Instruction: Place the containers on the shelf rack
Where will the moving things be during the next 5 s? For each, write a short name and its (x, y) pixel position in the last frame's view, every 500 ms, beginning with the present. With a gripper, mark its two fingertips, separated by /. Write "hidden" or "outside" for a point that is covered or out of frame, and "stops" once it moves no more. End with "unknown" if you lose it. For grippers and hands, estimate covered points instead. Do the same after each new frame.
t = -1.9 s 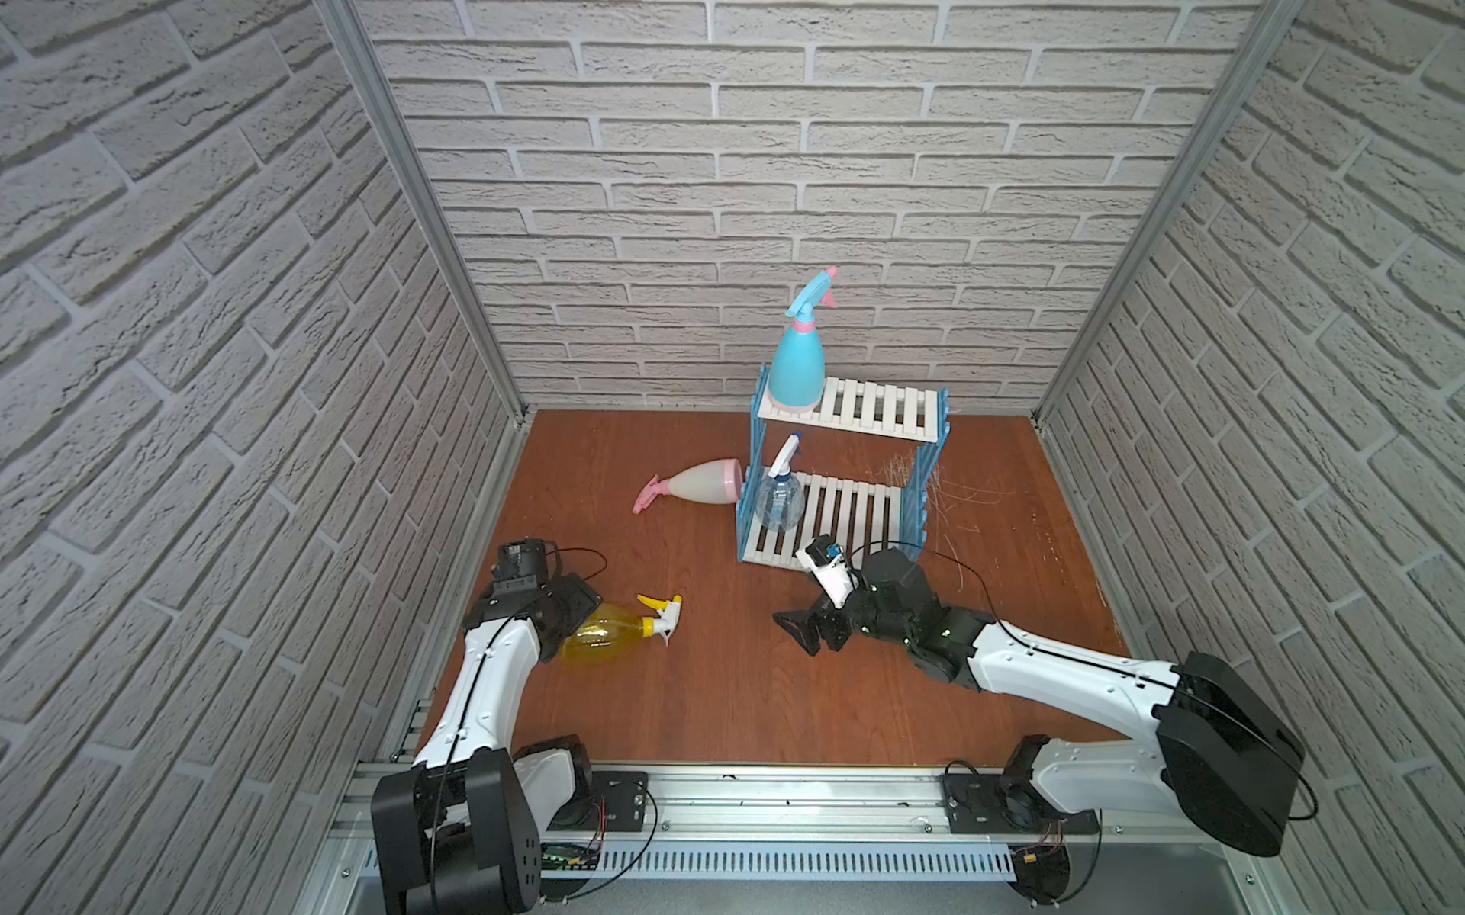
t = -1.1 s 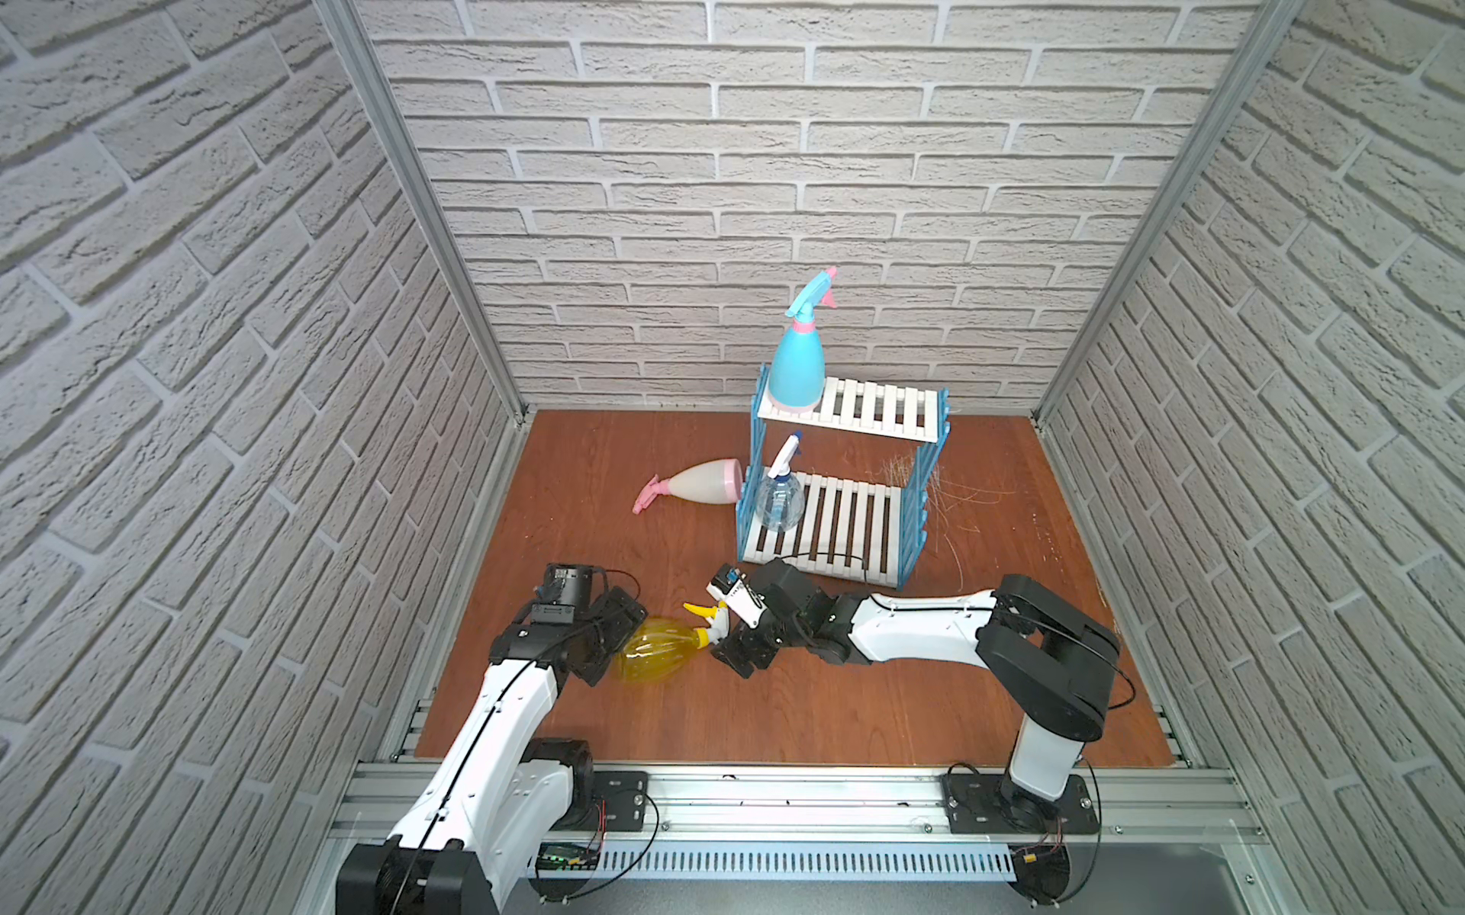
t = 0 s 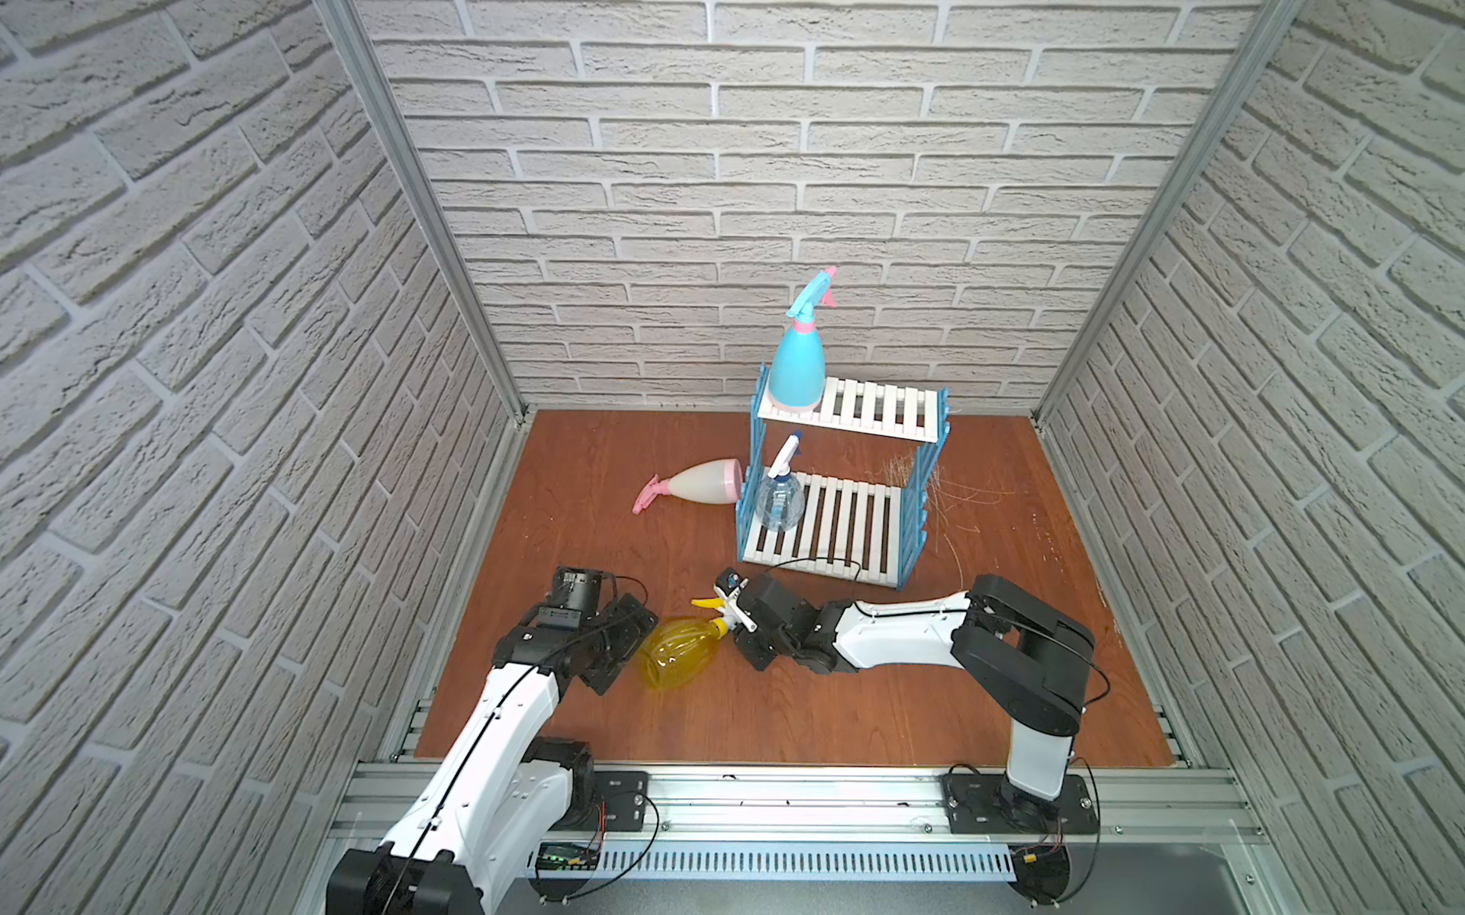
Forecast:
yellow spray bottle: (689, 645) (700, 647) (722, 640) (733, 640) (736, 640) (747, 621) (767, 594) (780, 599) (788, 605) (803, 600) (815, 588)
robot's left gripper: (623, 664)/(656, 620) (599, 663)/(640, 619) (658, 571)/(703, 563) (722, 572)/(745, 575) (740, 581)/(745, 582) (740, 568)/(744, 569) (759, 520)/(763, 522) (780, 529)/(783, 533) (783, 535)/(786, 539) (758, 512)/(785, 535) (630, 502)/(680, 502)
robot's right gripper: (736, 633)/(749, 620) (745, 627)/(747, 626) (774, 607)/(775, 606) (783, 599)/(784, 597) (785, 598)/(786, 596) (791, 611)/(832, 556) (810, 552)/(833, 518) (814, 545)/(811, 528) (816, 539)/(814, 532) (825, 540)/(826, 534) (818, 557)/(826, 551)

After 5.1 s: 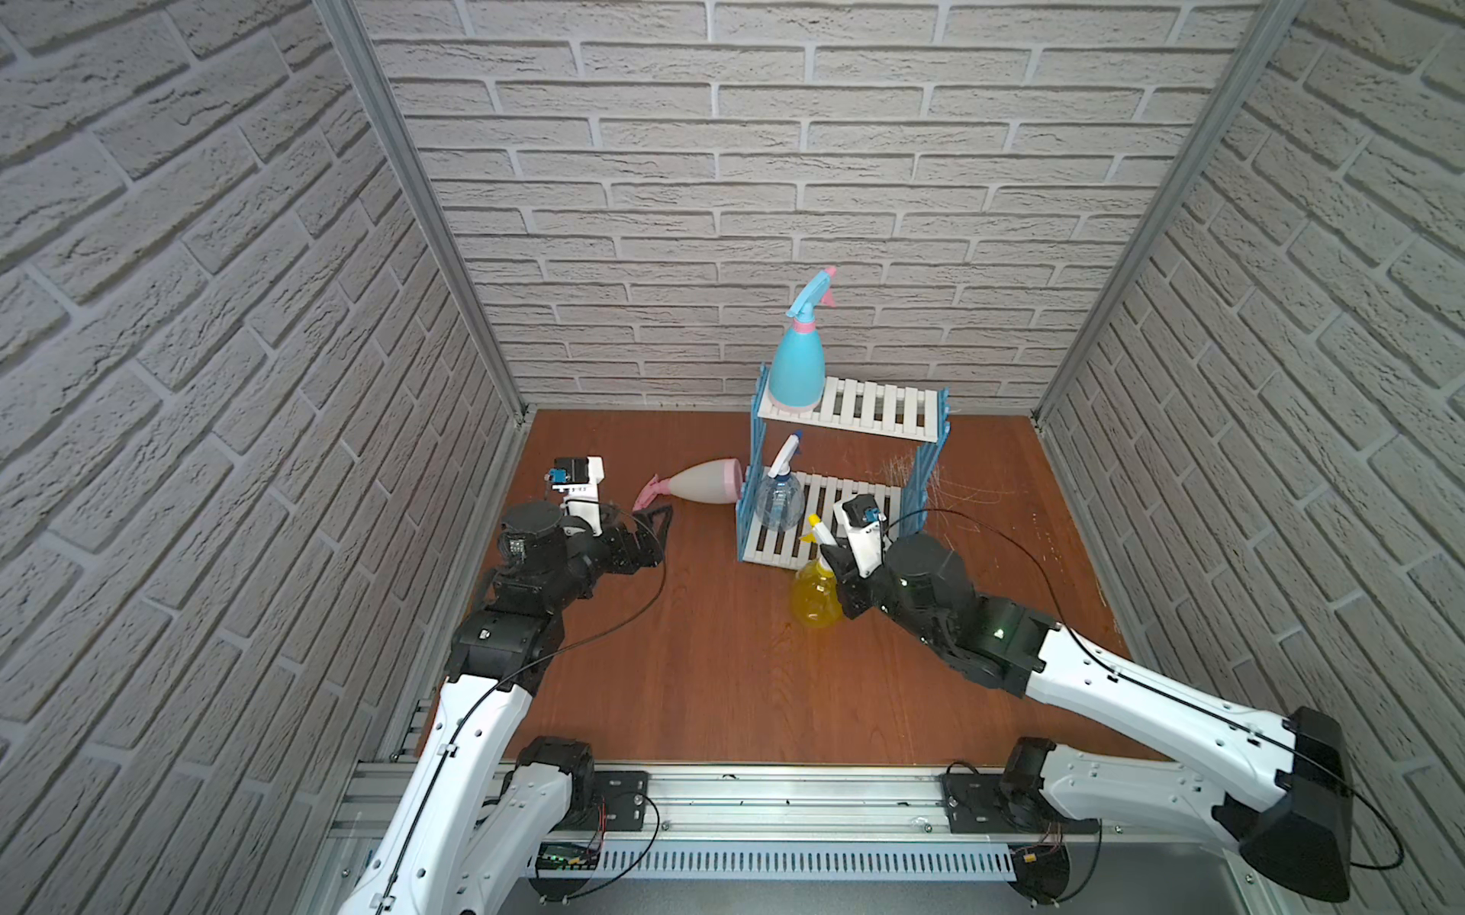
yellow spray bottle: (817, 586) (840, 538) (861, 518) (863, 513) stops
robot's right gripper: (824, 547)/(833, 542) (842, 500)/(852, 499) (866, 478)/(875, 478) (870, 473)/(879, 474) (852, 475)/(887, 478) (842, 470)/(900, 475) (857, 472)/(917, 469) (826, 537)/(870, 503) (822, 564)/(860, 529) stops

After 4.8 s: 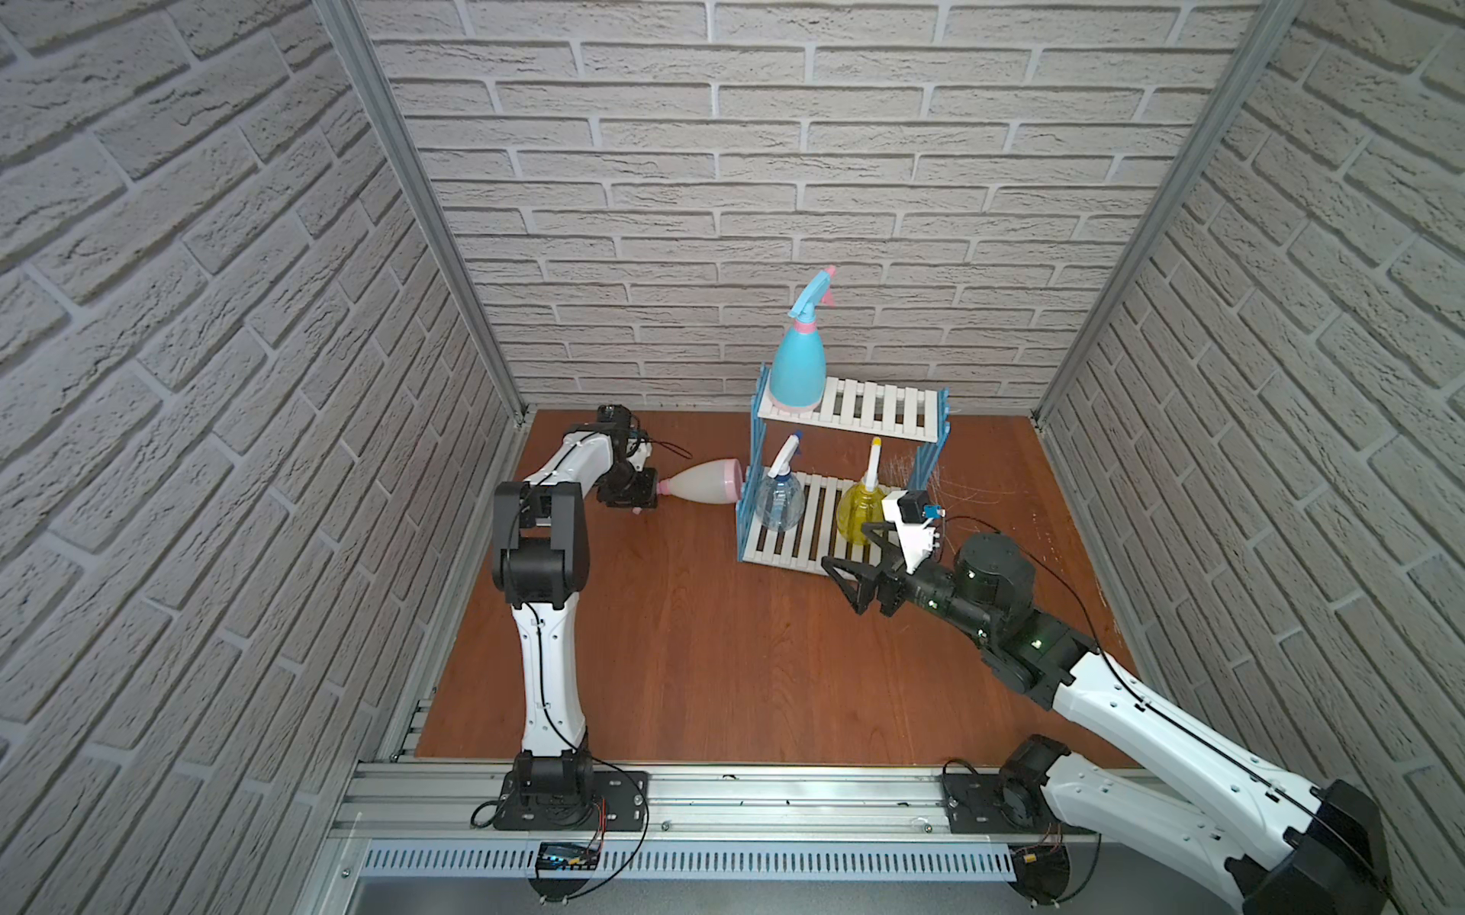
white and pink spray bottle: (696, 485) (693, 483) (664, 492) (656, 486) (701, 504) (773, 560) (815, 602) (818, 600) stops
robot's left gripper: (637, 504)/(658, 505) (642, 511)/(653, 512) (603, 525)/(616, 527) (567, 509)/(582, 513) (594, 498)/(608, 508) (702, 521)/(709, 537) (737, 529)/(740, 545) (741, 524)/(744, 541) (742, 524)/(746, 541) (744, 526)/(748, 543) (715, 489)/(747, 553)
robot's right gripper: (823, 561)/(861, 528) (824, 563)/(863, 531) (829, 564)/(869, 533) (822, 555)/(863, 527) (817, 501)/(854, 478) (802, 517)/(823, 500) (778, 538)/(790, 528) stops

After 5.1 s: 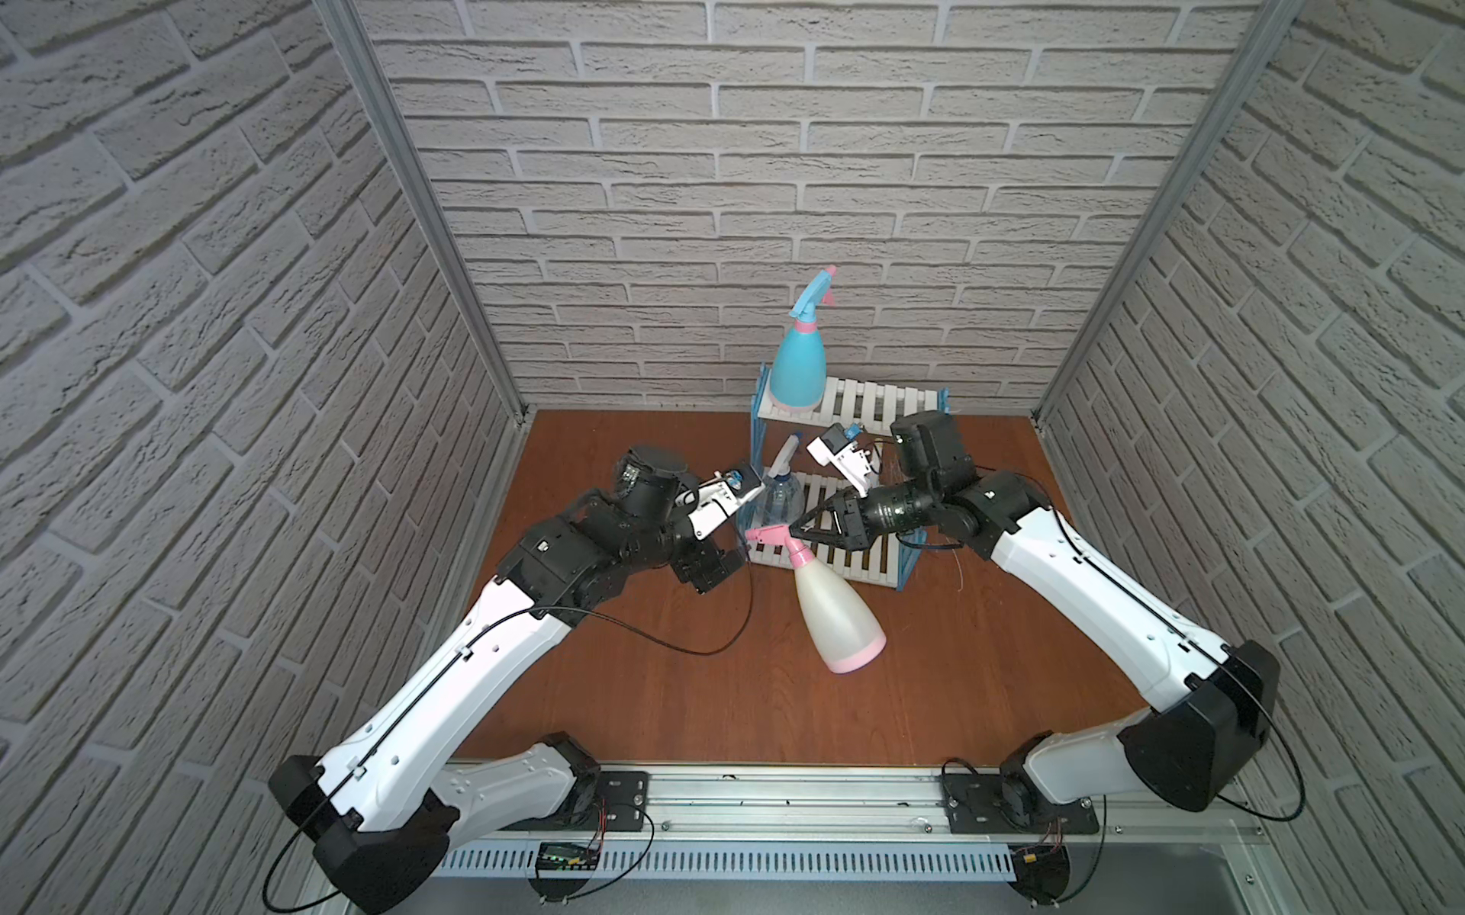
white and pink spray bottle: (831, 602) (893, 565) (923, 455) (896, 376) stops
robot's left gripper: (706, 487)/(745, 546) (623, 484)/(680, 497) (597, 483)/(659, 491) stops
robot's right gripper: (793, 530)/(796, 527) (881, 496)/(887, 491) (938, 398)/(948, 396) (910, 318)/(921, 317) (905, 298)/(915, 298) (917, 297)/(928, 298) (919, 304)/(929, 305) (918, 308)/(928, 310) (894, 320)/(935, 325) (879, 324)/(948, 331) (923, 340)/(1000, 344)

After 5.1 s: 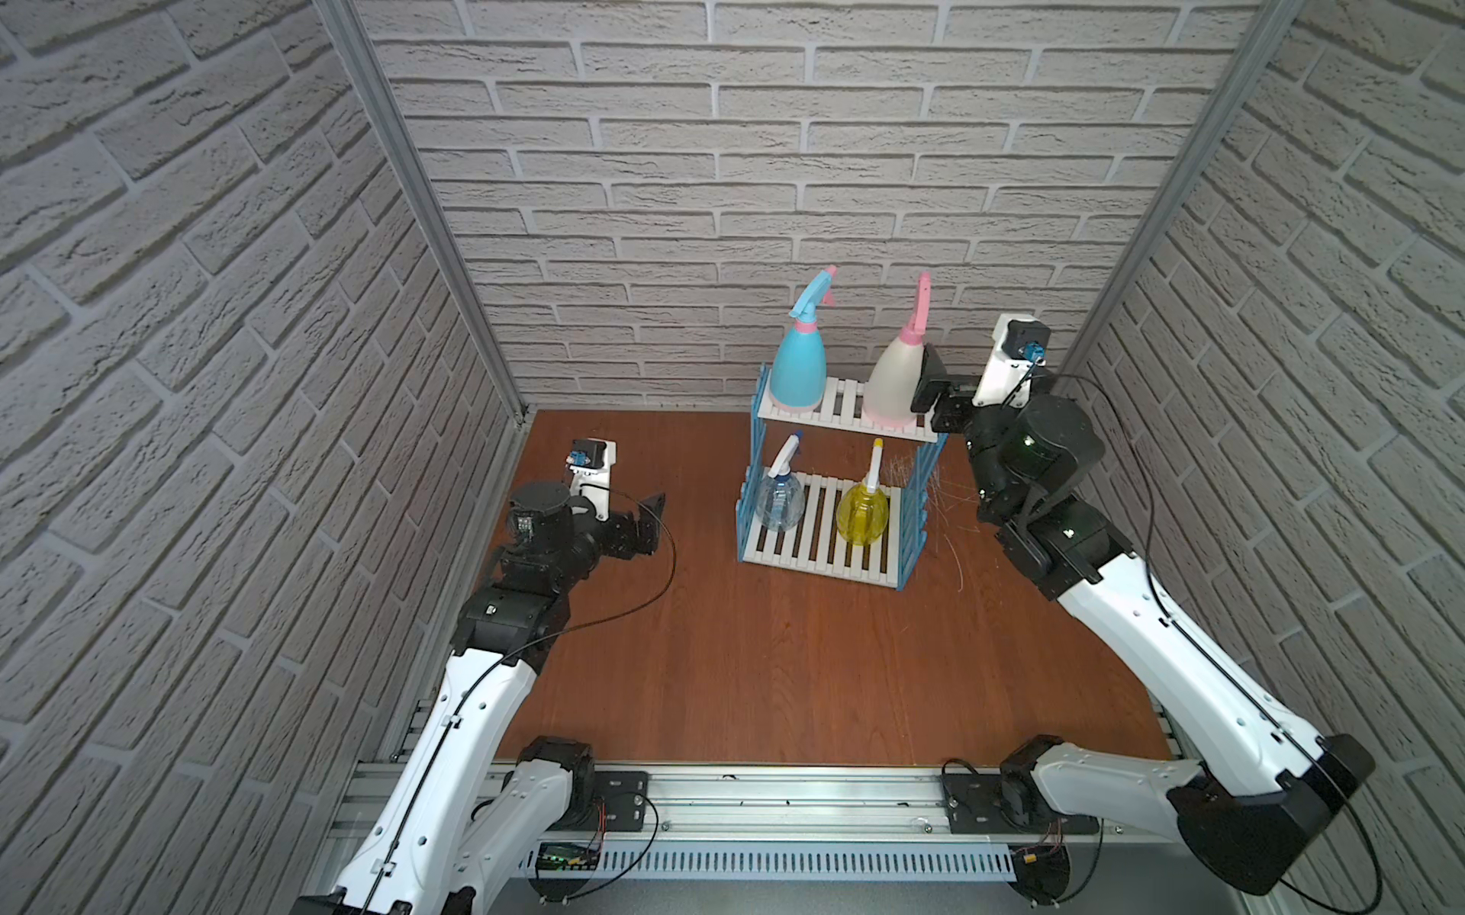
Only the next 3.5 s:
robot's left gripper: (600, 485)/(662, 496) (579, 502)/(642, 500) (539, 531)/(596, 509) (551, 552)/(607, 538) (566, 547)/(620, 541) stops
robot's right gripper: (930, 346)/(1007, 350) (955, 437)/(1030, 437) (986, 504)/(1048, 521) (965, 520)/(1023, 534) (961, 521)/(1017, 532) (937, 537)/(989, 541) (935, 536)/(987, 538) unknown

